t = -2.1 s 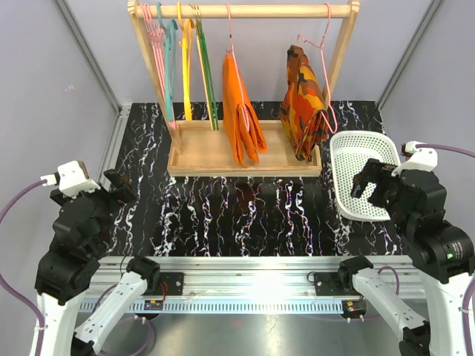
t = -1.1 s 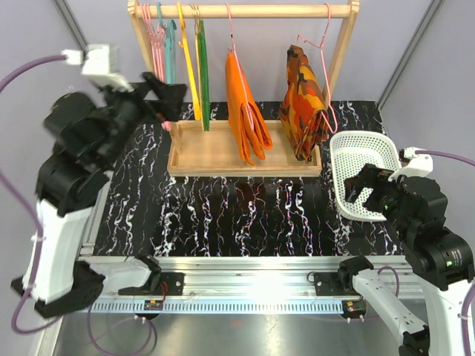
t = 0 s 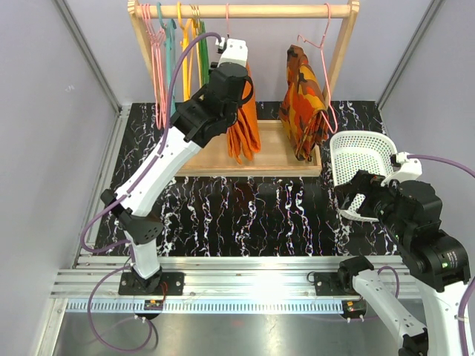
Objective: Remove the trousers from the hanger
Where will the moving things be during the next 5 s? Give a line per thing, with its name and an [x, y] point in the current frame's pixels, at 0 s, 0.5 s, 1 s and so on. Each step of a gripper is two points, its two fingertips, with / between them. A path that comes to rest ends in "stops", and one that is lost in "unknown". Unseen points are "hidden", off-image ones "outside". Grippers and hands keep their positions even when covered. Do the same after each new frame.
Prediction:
orange trousers: [242, 111] [235, 110] [241, 106] [250, 107] [247, 105] [255, 88] [260, 107] [259, 107] [241, 107] [240, 105] [237, 104]
pink wire hanger: [233, 76] [231, 74] [234, 70] [240, 73] [237, 72] [244, 62] [254, 82] [245, 87] [233, 87] [229, 85] [226, 85]
robot's left gripper: [221, 86]/[231, 88] [226, 87]/[226, 87] [230, 76]/[230, 76] [236, 80]/[237, 80] [235, 79]/[235, 79] [240, 59]/[240, 59] [255, 89]/[255, 89] [247, 91]/[247, 91] [237, 89]/[238, 89] [233, 88]/[233, 88] [230, 87]/[230, 87]
robot's right gripper: [336, 187]/[365, 191] [335, 187]/[364, 191] [334, 185]/[363, 189] [328, 182]/[355, 181] [307, 158]/[333, 153] [297, 151]/[319, 142] [260, 158]/[284, 140] [261, 149]/[286, 134] [247, 152]/[269, 133] [239, 143]/[261, 125] [243, 142]/[265, 123]

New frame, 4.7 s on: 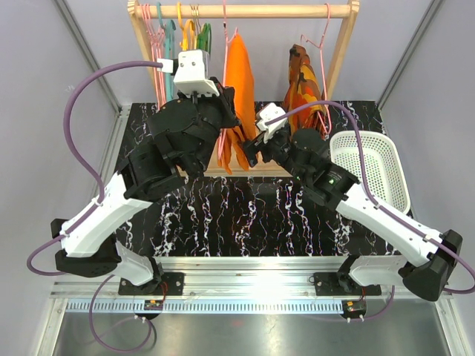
orange trousers: [237, 104] [236, 104] [239, 112] [238, 119] [239, 121] [242, 137] [276, 90] [333, 82] [377, 105] [390, 156] [392, 171]
pink wire hanger: [226, 85] [225, 85] [230, 88] [233, 92] [228, 99] [220, 114] [218, 131] [220, 137] [222, 139] [225, 144] [226, 148]
robot's left gripper: [231, 87]/[231, 87] [230, 87]/[230, 87] [240, 92]/[240, 92] [240, 96]/[240, 96] [234, 98]/[234, 98] [211, 125]/[212, 125] [214, 146]/[214, 146] [212, 151]/[212, 151] [211, 154]/[211, 154] [215, 156]/[215, 156] [218, 159]/[219, 159]
robot's right gripper: [239, 142]/[262, 123] [240, 139]/[262, 120] [238, 122]/[262, 104] [230, 124]/[249, 104] [238, 112]/[238, 112] [250, 106]/[250, 106] [287, 44]/[288, 43] [375, 13]/[375, 13] [419, 52]/[419, 52] [406, 125]/[406, 125] [408, 150]/[408, 150]

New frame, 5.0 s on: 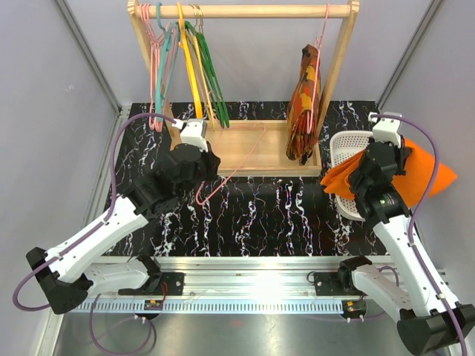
orange trousers: [392, 172] [401, 171] [377, 178] [370, 180] [367, 177] stops
pink wire hanger: [226, 148] [229, 151] [233, 156] [230, 159] [228, 160] [225, 162] [224, 163] [222, 162] [220, 162] [216, 151] [239, 130]
robot's left gripper: [219, 160]/[219, 160] [222, 162]/[222, 162] [224, 165]/[224, 165] [220, 168]/[220, 168] [217, 170]/[217, 170] [214, 173]/[215, 173] [214, 175]/[214, 175] [212, 174]/[213, 174] [209, 173]/[209, 173] [207, 163]/[207, 163] [228, 144]/[228, 144]
robot's right gripper: [409, 149]/[410, 149] [418, 146]/[419, 146] [377, 156]/[377, 156] [347, 159]/[364, 152] [349, 141]/[375, 149] [341, 179]/[366, 184] [338, 170]/[362, 174] [356, 171]/[370, 179] [345, 183]/[358, 189] [351, 160]/[375, 171] [367, 139]/[395, 152]

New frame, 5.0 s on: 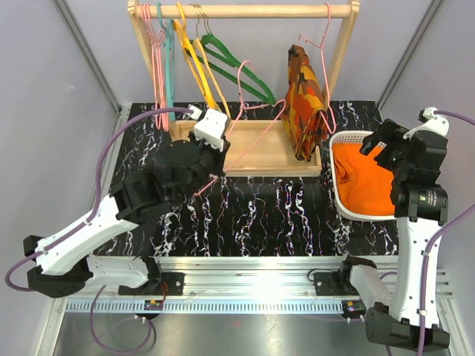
pink wire hanger: [240, 129] [268, 139] [255, 88] [249, 62] [260, 62] [261, 58] [264, 67] [257, 64] [265, 68] [260, 65] [265, 70]
robot's left gripper: [229, 142]/[229, 142] [246, 154]/[247, 154] [239, 115]/[239, 115] [243, 75]/[243, 75] [254, 78]/[254, 78] [244, 86]/[268, 91] [197, 141]/[229, 149] [159, 174]/[189, 174] [127, 179]/[158, 172] [130, 185]/[160, 179] [129, 185]/[160, 179]
robot's right gripper: [366, 139]/[394, 152] [358, 143]/[386, 153] [357, 140]/[384, 151] [356, 142]/[384, 148] [342, 146]/[368, 148] [334, 159]/[360, 161] [337, 173]/[367, 175] [342, 177]/[373, 179] [348, 182]/[381, 185] [355, 183]/[390, 185] [351, 182]/[385, 184]

